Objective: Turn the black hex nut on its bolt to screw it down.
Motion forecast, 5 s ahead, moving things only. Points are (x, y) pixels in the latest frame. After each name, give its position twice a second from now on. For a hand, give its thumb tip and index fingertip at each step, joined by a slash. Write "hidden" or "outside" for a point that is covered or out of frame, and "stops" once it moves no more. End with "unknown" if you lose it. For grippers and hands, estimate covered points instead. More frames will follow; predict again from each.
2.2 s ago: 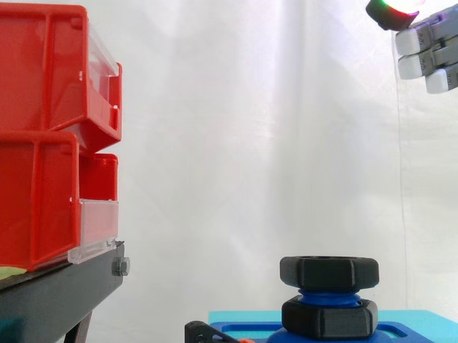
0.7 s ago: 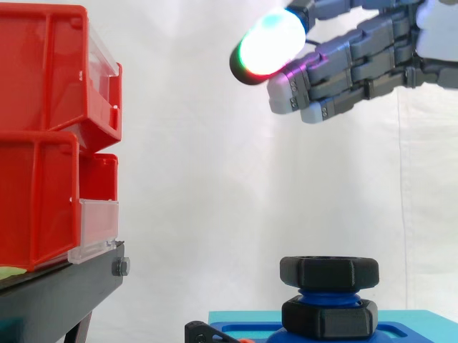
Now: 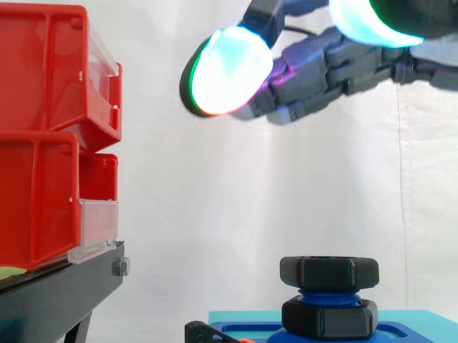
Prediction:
five-fingered robot hand: (336, 6)/(209, 109) (323, 86)/(204, 179) (293, 163)/(202, 240) (277, 225)/(208, 286) (286, 208)/(224, 295) (294, 205)/(241, 306) (300, 214)/(250, 308) (299, 203)/(249, 290) (291, 165)/(242, 248) (291, 157)/(233, 260) (296, 165)/(238, 280)

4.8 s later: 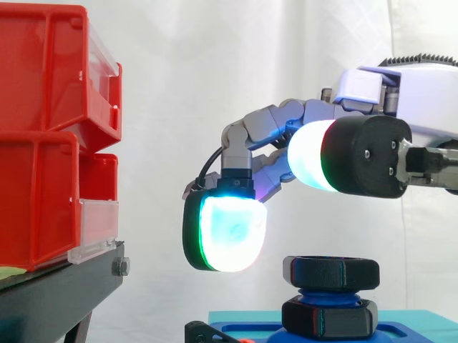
five-fingered robot hand: (291, 153)/(228, 267) (302, 177)/(244, 283) (313, 196)/(253, 289) (320, 201)/(263, 283) (300, 136)/(241, 229) (310, 139)/(244, 252) (325, 163)/(254, 290) (324, 190)/(258, 298) (325, 211)/(263, 298) (323, 198)/(263, 277) (309, 145)/(236, 234)

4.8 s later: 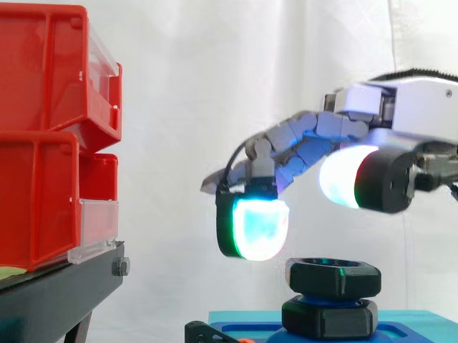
five-fingered robot hand: (322, 176)/(258, 256) (288, 99)/(205, 202) (317, 151)/(224, 267) (328, 203)/(244, 300) (328, 237)/(261, 315) (331, 239)/(257, 305) (316, 218)/(254, 281) (308, 146)/(230, 230) (317, 171)/(241, 257) (326, 196)/(252, 284) (327, 202)/(256, 287)

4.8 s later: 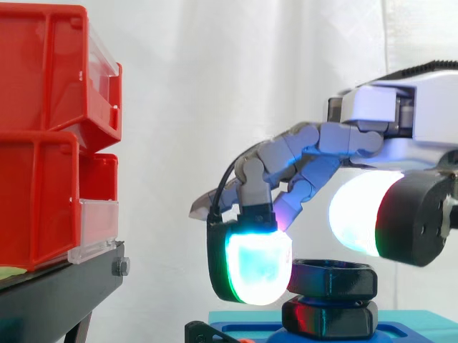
five-fingered robot hand: (332, 212)/(258, 300) (321, 188)/(252, 268) (309, 165)/(245, 236) (317, 154)/(243, 255) (335, 179)/(256, 287) (332, 201)/(266, 295) (338, 204)/(268, 291) (348, 203)/(267, 285) (346, 170)/(257, 255) (337, 144)/(243, 239) (337, 178)/(248, 271)

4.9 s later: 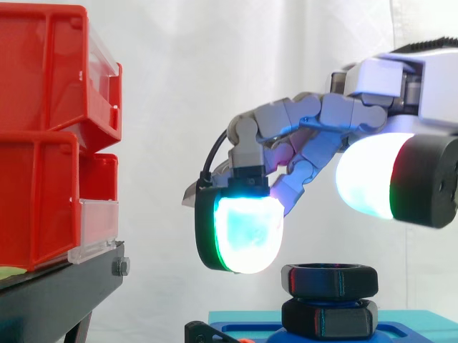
five-fingered robot hand: (339, 174)/(247, 269) (333, 196)/(250, 281) (328, 219)/(254, 293) (324, 221)/(257, 282) (323, 166)/(244, 234) (331, 177)/(236, 255) (343, 235)/(248, 307) (341, 254)/(258, 319) (328, 239)/(253, 298) (323, 211)/(250, 265) (343, 182)/(240, 256)

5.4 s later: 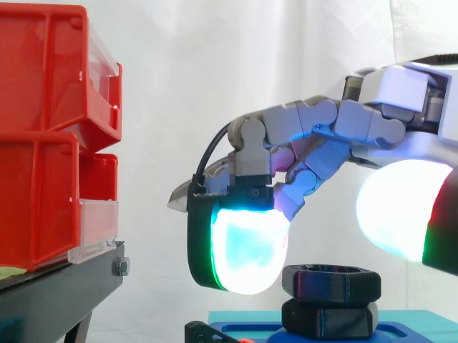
five-fingered robot hand: (360, 206)/(246, 289) (359, 222)/(254, 292) (356, 233)/(260, 293) (353, 234)/(261, 290) (350, 217)/(253, 271) (346, 175)/(234, 234) (351, 154)/(225, 218) (387, 209)/(248, 282) (382, 249)/(253, 322) (376, 261)/(272, 332) (356, 295)/(262, 332)

